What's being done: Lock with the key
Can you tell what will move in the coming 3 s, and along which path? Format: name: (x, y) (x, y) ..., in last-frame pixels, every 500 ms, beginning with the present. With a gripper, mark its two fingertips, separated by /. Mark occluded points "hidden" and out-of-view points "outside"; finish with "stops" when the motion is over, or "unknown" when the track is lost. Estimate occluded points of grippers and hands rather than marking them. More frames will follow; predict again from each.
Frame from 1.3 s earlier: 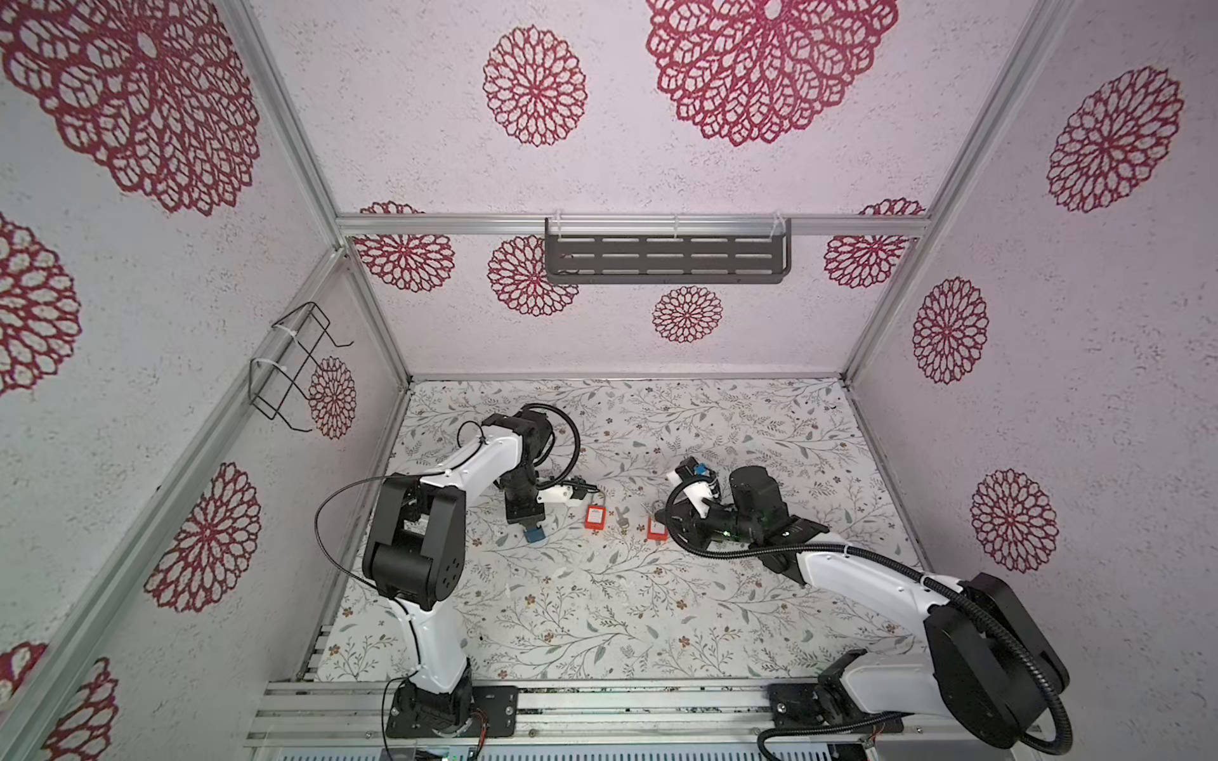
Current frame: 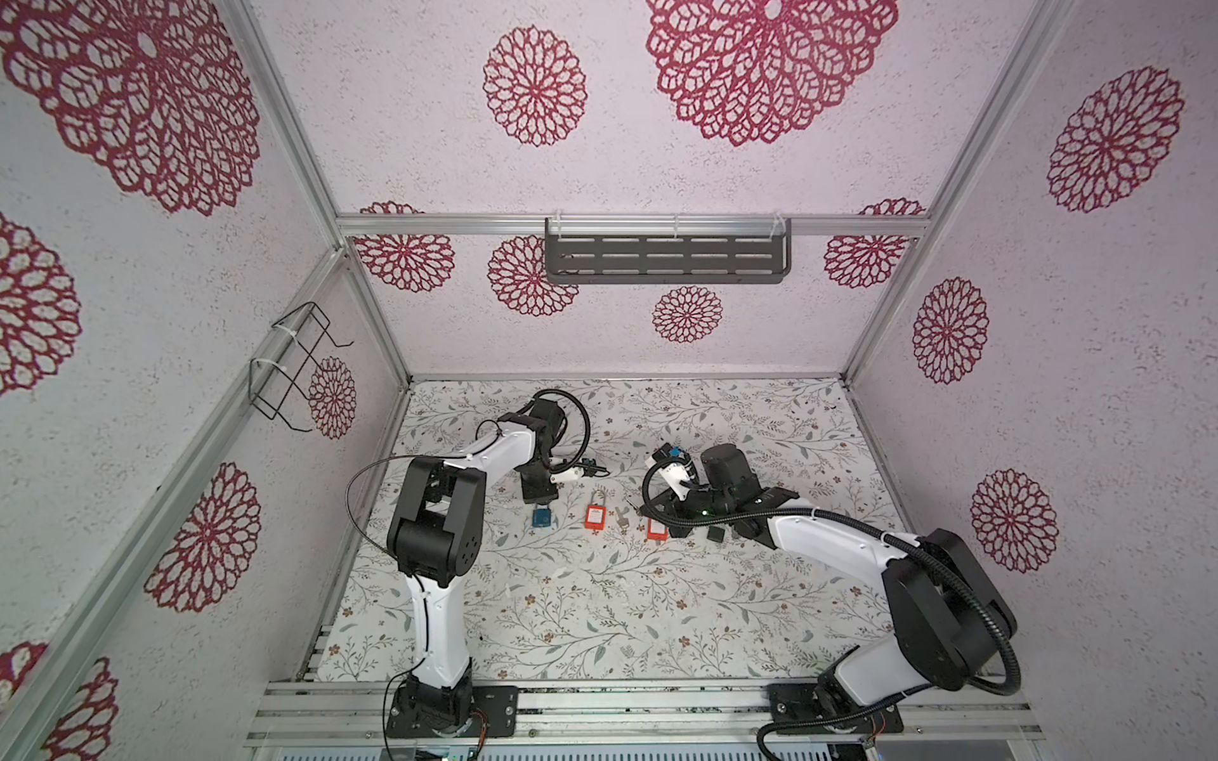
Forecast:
small metal key: (636, 508) (605, 510) (567, 510) stops
robot's left gripper: (541, 484)/(544, 504) (505, 442)/(529, 469) (457, 434)/(508, 442) (457, 453)/(507, 453) (456, 455)/(506, 454) (445, 465)/(495, 461) (428, 486)/(477, 479)
robot's right gripper: (641, 511)/(642, 510) (606, 508)/(606, 508) (567, 508)/(567, 508) (563, 509)/(564, 509) (560, 515)/(566, 513) (586, 479)/(618, 459) (760, 497)/(809, 494)

